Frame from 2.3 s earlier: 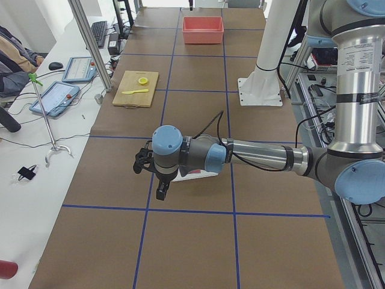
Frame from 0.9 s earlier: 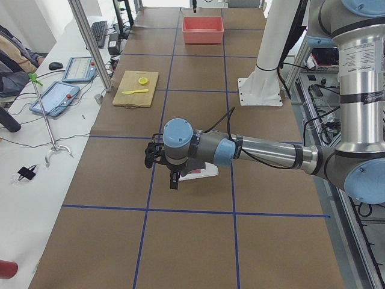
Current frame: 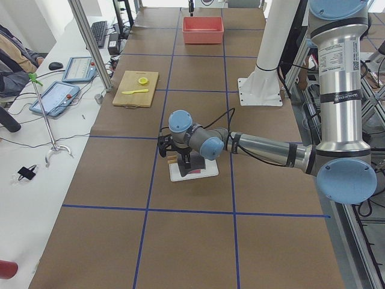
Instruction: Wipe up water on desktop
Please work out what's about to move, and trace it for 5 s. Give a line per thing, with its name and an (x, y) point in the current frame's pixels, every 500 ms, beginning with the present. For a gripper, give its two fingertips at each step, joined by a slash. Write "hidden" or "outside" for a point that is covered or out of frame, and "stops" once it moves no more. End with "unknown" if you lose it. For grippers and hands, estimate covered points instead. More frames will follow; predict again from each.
dark grey and pink cloth: (191, 164) (191, 164) (190, 159) (185, 140) (179, 122) (178, 96) (176, 71) (176, 67) (175, 65) (178, 62) (184, 60)
robot's left gripper: (187, 166)/(184, 149) (189, 166)/(187, 152) (189, 159)/(189, 155) (192, 149)/(191, 148) (182, 120)/(181, 119) (178, 83)/(178, 82) (176, 64)/(176, 64) (173, 58)/(173, 57) (174, 57)/(173, 56) (178, 54)/(178, 53) (185, 51)/(185, 51)
robot's right gripper: (193, 16)/(192, 13) (193, 17)/(192, 14) (193, 17)/(192, 14) (192, 17)/(191, 13) (188, 20)/(185, 16) (181, 29)/(178, 26) (181, 40)/(175, 37) (185, 49)/(178, 45) (197, 56)/(189, 51) stops

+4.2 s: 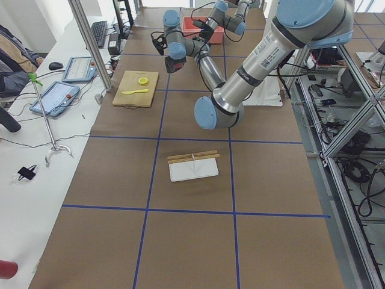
dark grey and pink cloth: (174, 64) (180, 61) (186, 59) (190, 58) (192, 58) (195, 53) (198, 48) (202, 54) (207, 61) (208, 61) (207, 57)
robot's left gripper: (174, 56)/(174, 55) (182, 53)/(181, 52) (186, 51)/(186, 50) (189, 50)/(189, 49) (189, 50)/(189, 49) (184, 56)/(179, 48) (172, 82)/(166, 68) (160, 121)/(159, 106) (156, 138)/(157, 123) (157, 140)/(158, 124) (157, 142)/(158, 126)
robot's right gripper: (199, 57)/(190, 53) (200, 59)/(191, 54) (198, 58)/(190, 53) (195, 57)/(190, 54) (193, 56)/(192, 56) (193, 56)/(193, 56) (198, 54)/(198, 53) (205, 47)/(205, 47) (209, 56)/(209, 56) (213, 74)/(213, 74) (210, 70)/(210, 69)

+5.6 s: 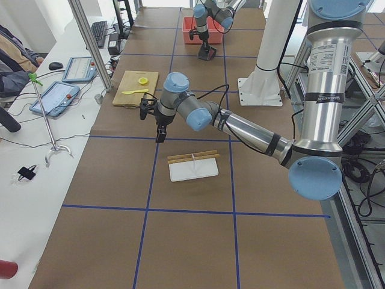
dark grey and pink cloth: (207, 53) (208, 68) (210, 83) (209, 63) (208, 44) (208, 26) (209, 22) (210, 28) stops
robot's left gripper: (158, 141)/(159, 125) (157, 148)/(159, 131) (160, 166)/(165, 149) (162, 174)/(167, 156) (163, 176)/(167, 158) (163, 177)/(167, 159) (163, 176)/(167, 158) (167, 176)/(170, 157) (170, 182)/(172, 163) (171, 188)/(175, 169) (169, 194)/(175, 174)
robot's right gripper: (209, 52)/(209, 52) (212, 67)/(212, 66) (212, 83)/(212, 82) (212, 67)/(212, 67) (209, 45)/(209, 45) (208, 22)/(208, 22) (212, 18)/(212, 17) (209, 16)/(208, 11) (194, 13)/(194, 8) (187, 13)/(187, 8) (188, 12)/(189, 7)

